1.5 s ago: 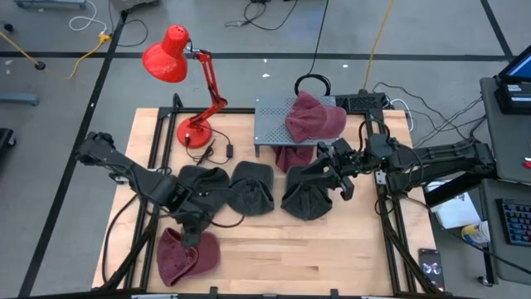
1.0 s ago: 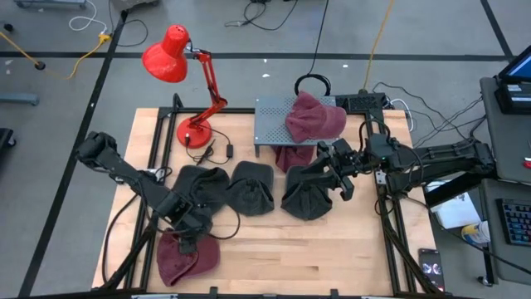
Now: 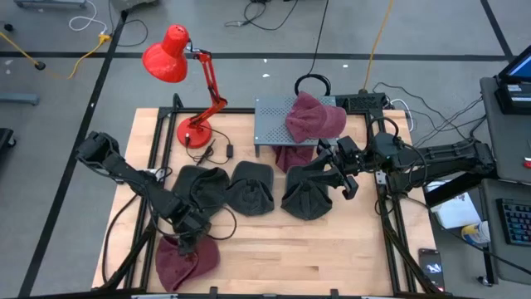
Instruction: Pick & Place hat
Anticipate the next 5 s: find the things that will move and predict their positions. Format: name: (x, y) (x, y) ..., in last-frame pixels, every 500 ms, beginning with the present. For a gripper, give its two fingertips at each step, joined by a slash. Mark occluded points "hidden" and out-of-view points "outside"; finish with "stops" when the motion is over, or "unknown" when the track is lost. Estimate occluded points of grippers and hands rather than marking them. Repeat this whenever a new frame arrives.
maroon cap: (187, 261) (198, 251) (210, 241) (222, 226) (234, 189) (247, 174) (266, 164) (273, 158) (278, 153) (283, 147) (287, 137)
robot's left gripper: (186, 233)/(188, 243) (189, 238)/(189, 242) (193, 237)/(193, 237) (206, 207)/(206, 207) (211, 173)/(211, 173) (228, 162)/(228, 163) (251, 153)/(251, 153) (263, 147)/(263, 147) (266, 152)/(268, 158) (258, 155)/(267, 170) (256, 172)/(266, 179)
robot's right gripper: (307, 176)/(303, 169) (307, 176)/(303, 168) (307, 171)/(302, 166) (306, 162)/(300, 164) (305, 155)/(299, 161) (303, 156)/(300, 150) (298, 157)/(299, 146) (297, 156)/(299, 145) (298, 149)/(299, 148) (307, 137)/(308, 137) (313, 132)/(313, 131)

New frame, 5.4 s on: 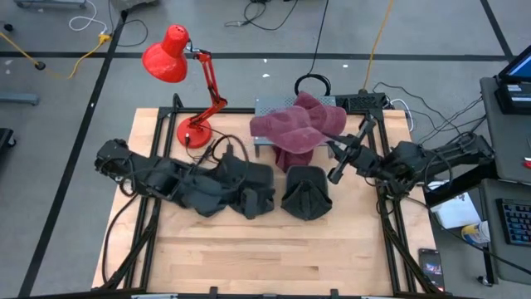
maroon cap: (290, 130) (280, 141) (269, 152) (258, 164) (254, 159) (251, 155) (251, 159) (251, 163) (254, 163) (275, 155) (289, 169)
robot's left gripper: (268, 184)/(275, 189) (264, 197)/(268, 200) (246, 186)/(244, 187) (249, 173)/(246, 174) (247, 172)/(247, 172) (243, 168)/(243, 169) (241, 185)/(241, 186) (247, 193)/(247, 194) (250, 191)/(250, 192) (246, 182)/(248, 189) (232, 170)/(234, 179)
robot's right gripper: (321, 135)/(322, 134) (313, 151)/(313, 150) (294, 165)/(294, 164) (285, 171)/(285, 171) (287, 177)/(289, 175) (294, 190)/(300, 179) (295, 206)/(293, 198) (286, 192)/(281, 187) (286, 190)/(283, 187) (304, 177)/(303, 177) (328, 180)/(328, 180)

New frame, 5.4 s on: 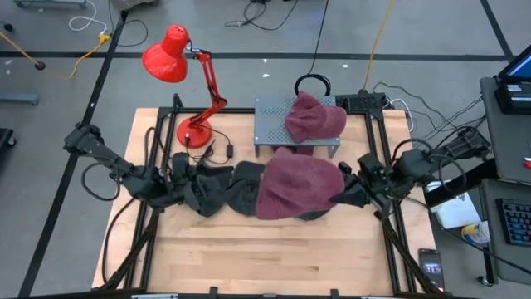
maroon cap: (298, 184) (288, 197) (288, 196) (287, 197) (281, 199) (265, 196) (281, 168) (306, 146) (309, 128) (311, 112) (313, 110)
robot's left gripper: (235, 168)/(233, 175) (248, 182)/(245, 190) (255, 186)/(252, 194) (255, 189)/(253, 196) (253, 195)/(252, 197) (248, 190)/(248, 191) (276, 153)/(277, 154) (329, 124)/(330, 126) (328, 98)/(328, 99) (324, 95)/(324, 97) (330, 91)/(331, 93)
robot's right gripper: (330, 199)/(330, 199) (319, 207)/(319, 207) (320, 206)/(320, 206) (319, 205)/(319, 205) (318, 202)/(316, 200) (334, 203)/(331, 199) (368, 182)/(362, 176) (423, 190)/(415, 184) (421, 191)/(413, 184) (403, 197)/(397, 190) (382, 195)/(376, 189)

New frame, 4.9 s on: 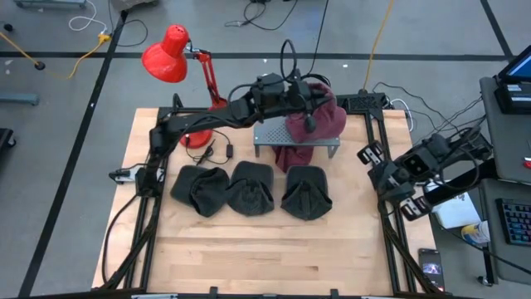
robot's left gripper: (329, 94)/(330, 96) (322, 95)/(323, 97) (308, 99)/(309, 100) (302, 103)/(305, 108) (291, 94)/(300, 104) (285, 110)/(295, 120) (276, 151)/(286, 155) (268, 162)/(279, 162) (266, 170)/(279, 170) (271, 162)/(283, 162) (277, 161)/(288, 161)
robot's right gripper: (383, 195)/(378, 189) (376, 192)/(371, 185) (376, 192)/(371, 185) (376, 192)/(371, 186) (376, 192)/(371, 186) (374, 193)/(369, 187) (375, 193)/(368, 187) (375, 194)/(369, 188) (370, 196)/(364, 190) stops

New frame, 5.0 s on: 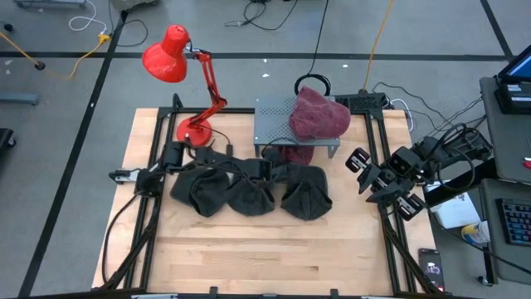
maroon cap: (293, 151) (293, 151) (292, 154) (288, 170) (283, 186) (280, 196) (268, 233) (256, 271) (254, 269) (253, 263) (260, 246)
dark grey cap: (306, 194) (306, 194) (308, 195) (314, 209) (317, 219) stops
robot's left gripper: (277, 161)/(288, 161) (282, 162)/(285, 162) (286, 153)/(286, 153) (293, 170)/(293, 170) (278, 176)/(278, 176) (268, 190)/(268, 190) (257, 235)/(257, 235) (237, 273)/(237, 273) (220, 283)/(220, 283) (223, 260)/(223, 260) (226, 232)/(226, 232)
robot's right gripper: (367, 198)/(361, 192) (373, 203)/(367, 198) (374, 202)/(368, 197) (367, 194)/(360, 188) (342, 199)/(334, 189) (329, 205)/(323, 198) (320, 208)/(314, 204) (292, 214)/(290, 209) (277, 227)/(274, 224) (280, 223)/(273, 225) (279, 208)/(273, 217)

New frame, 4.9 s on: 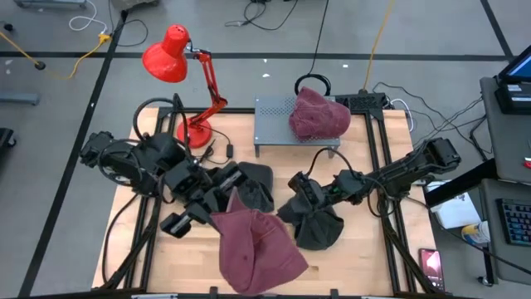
maroon cap: (258, 248) (268, 240) (277, 232) (279, 229) (304, 218) (339, 207) (342, 207) (345, 207) (348, 208) (344, 213) (344, 216)
robot's left gripper: (224, 235)/(224, 235) (241, 228)/(241, 228) (256, 218)/(256, 218) (263, 211)/(259, 215) (263, 214)/(255, 221) (275, 200)/(272, 205) (279, 188)/(278, 190) (300, 196)/(300, 196) (311, 198)/(311, 195) (311, 197)/(311, 197) (305, 204)/(305, 204)
robot's right gripper: (279, 211)/(273, 219) (281, 199)/(274, 211) (281, 203)/(275, 216) (275, 212)/(275, 213) (296, 202)/(296, 202) (338, 179)/(338, 179) (376, 176)/(376, 175) (383, 178)/(383, 178) (369, 180)/(369, 179) (363, 184)/(363, 184) (359, 182)/(355, 178)

